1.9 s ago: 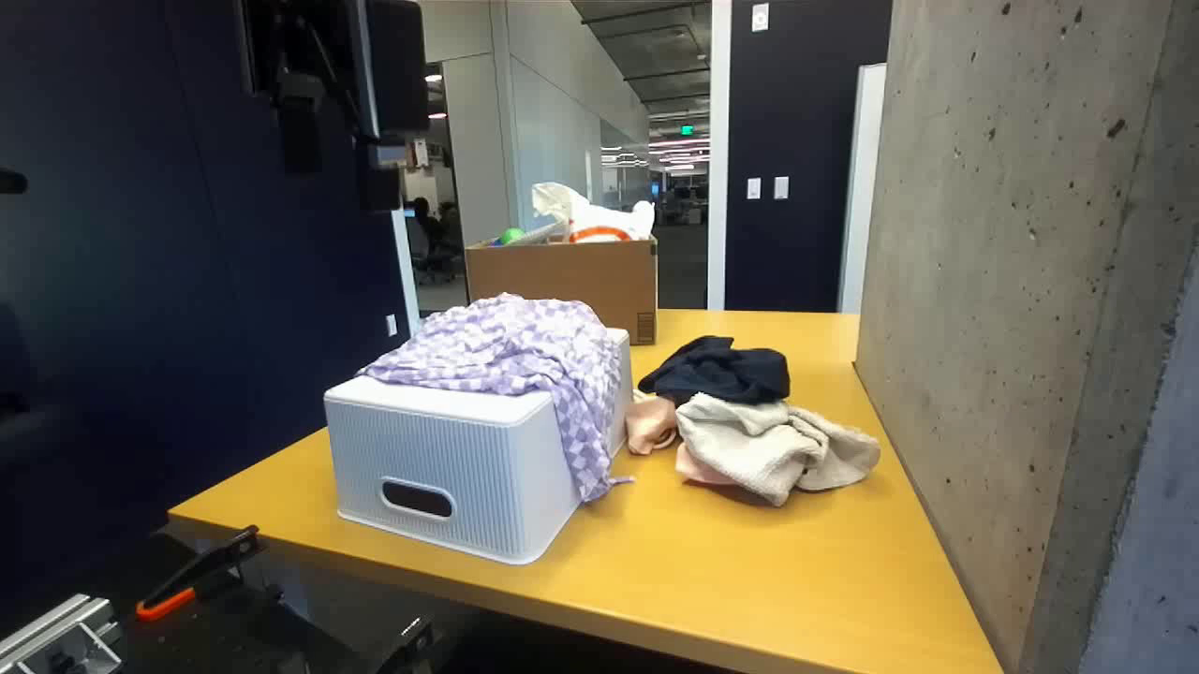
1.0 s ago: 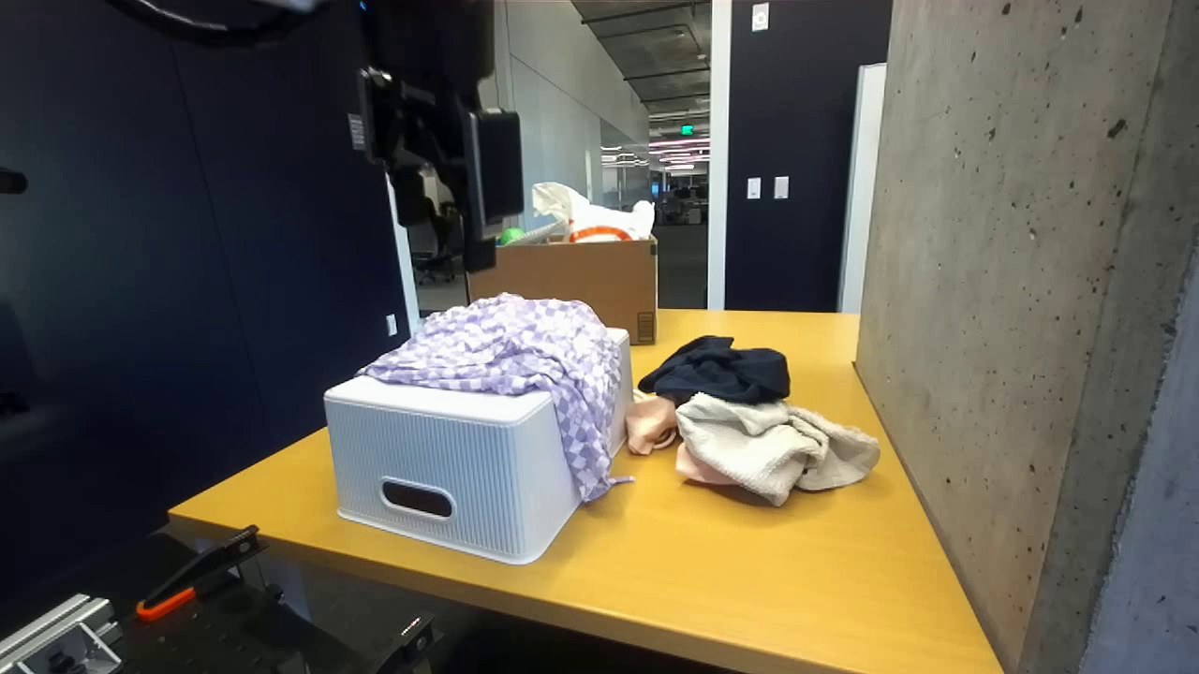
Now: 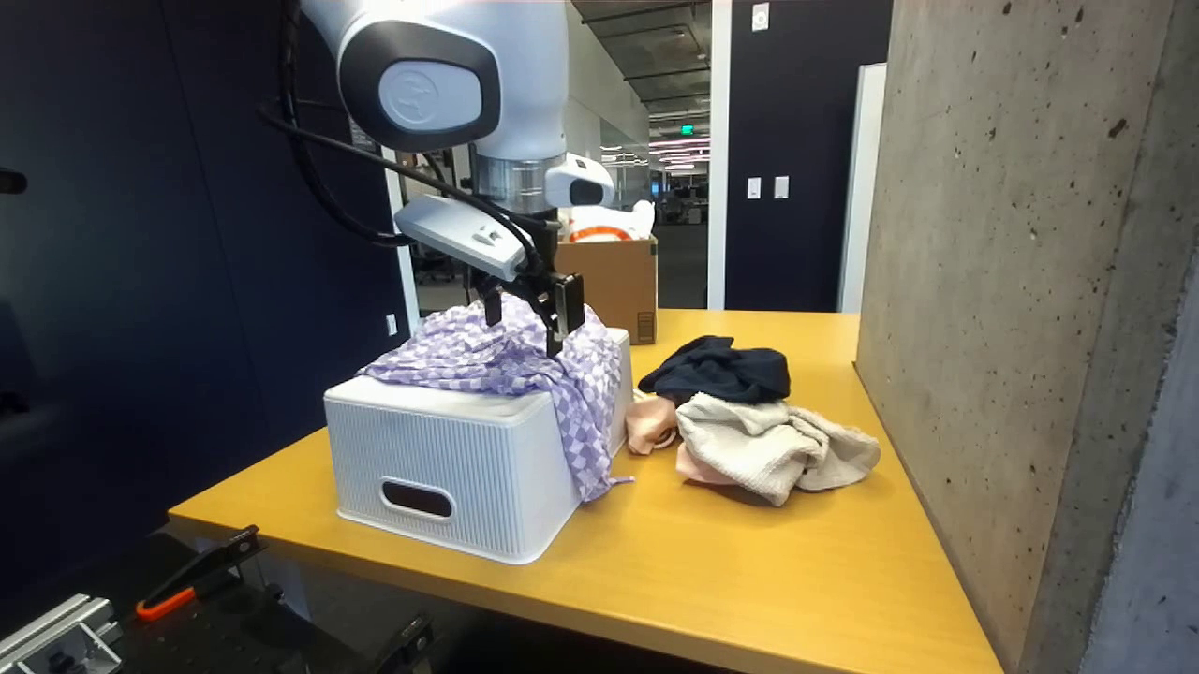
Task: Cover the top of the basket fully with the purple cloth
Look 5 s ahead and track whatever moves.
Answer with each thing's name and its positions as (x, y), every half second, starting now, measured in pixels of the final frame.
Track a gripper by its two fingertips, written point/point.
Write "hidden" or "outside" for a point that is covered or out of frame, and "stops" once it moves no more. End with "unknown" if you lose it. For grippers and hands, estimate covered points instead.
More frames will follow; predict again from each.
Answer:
purple checkered cloth: (517, 363) (518, 365) (518, 366) (518, 358) (516, 333) (514, 308) (491, 297) (513, 279) (696, 297) (860, 341) (729, 389)
gripper: (552, 353)/(496, 325) (563, 357)/(509, 335) (545, 354)/(515, 342) (536, 340)/(535, 339) (541, 274)/(540, 273) (557, 152)/(556, 152) (514, 152)/(513, 152) (559, 98)/(557, 98) outside outside (647, 141)/(646, 141)

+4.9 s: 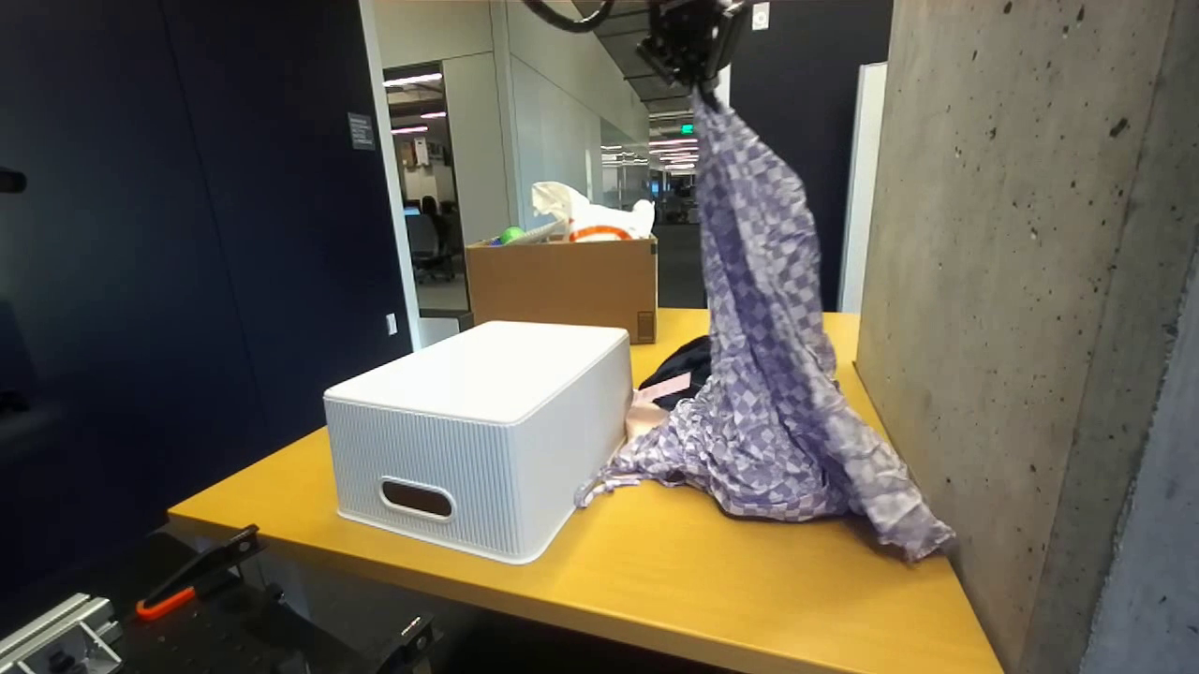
purple checkered cloth: (772, 382) (610, 407) (552, 417) (501, 427) (491, 429) stops
gripper: (710, 117)/(708, 117) (483, 144)/(482, 144) (311, 183)/(310, 183) (309, 235)/(298, 231) (343, 215)/(311, 207) (417, 267)/(377, 250) (482, 366)/(441, 340) (520, 388)/(464, 362) (496, 388)/(437, 361) (480, 389)/(435, 370) (459, 387)/(449, 383)

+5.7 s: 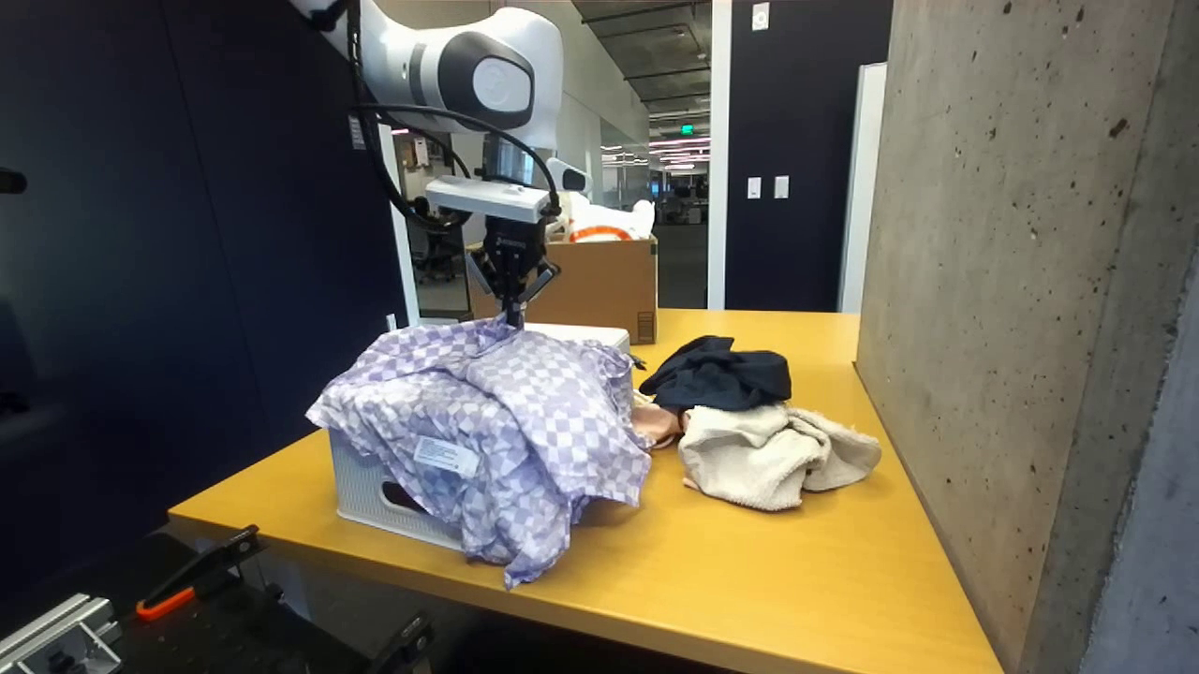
purple checkered cloth: (491, 425) (491, 411) (494, 395) stops
gripper: (511, 327)/(510, 327) (509, 313)/(508, 313) (497, 281)/(496, 281) (509, 305)/(508, 305) (522, 290)/(502, 289) (548, 219)/(505, 219) (553, 199)/(507, 200) (544, 271)/(490, 263) (538, 357)/(479, 346) (525, 346)/(465, 337) (527, 308)/(464, 310)

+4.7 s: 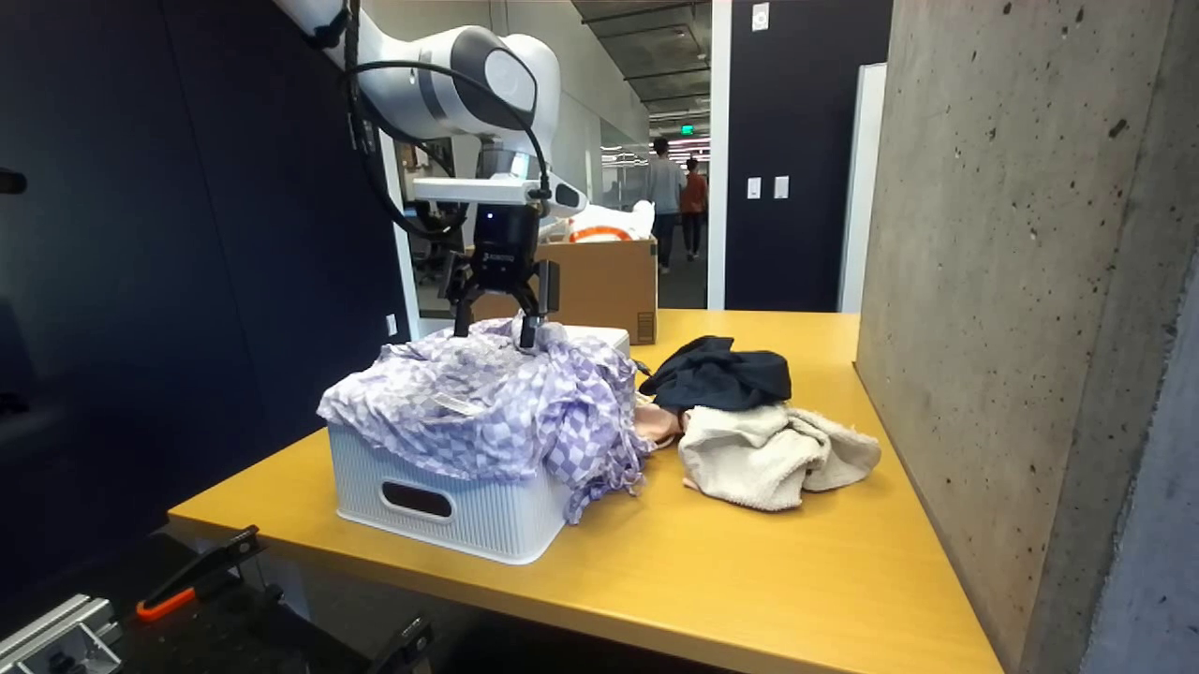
purple checkered cloth: (493, 401) (493, 401) (493, 401) (493, 401) (493, 401) (493, 401) (502, 394) (512, 386) (522, 380) stops
gripper: (525, 346)/(464, 337) (528, 277)/(464, 287) (557, 291)/(488, 305) (570, 318)/(505, 334) (579, 326)/(515, 343) (580, 344)/(544, 354) (565, 352)/(564, 352) (594, 316)/(594, 316) (623, 304)/(622, 304) (641, 304)/(640, 304) (660, 280)/(636, 290)

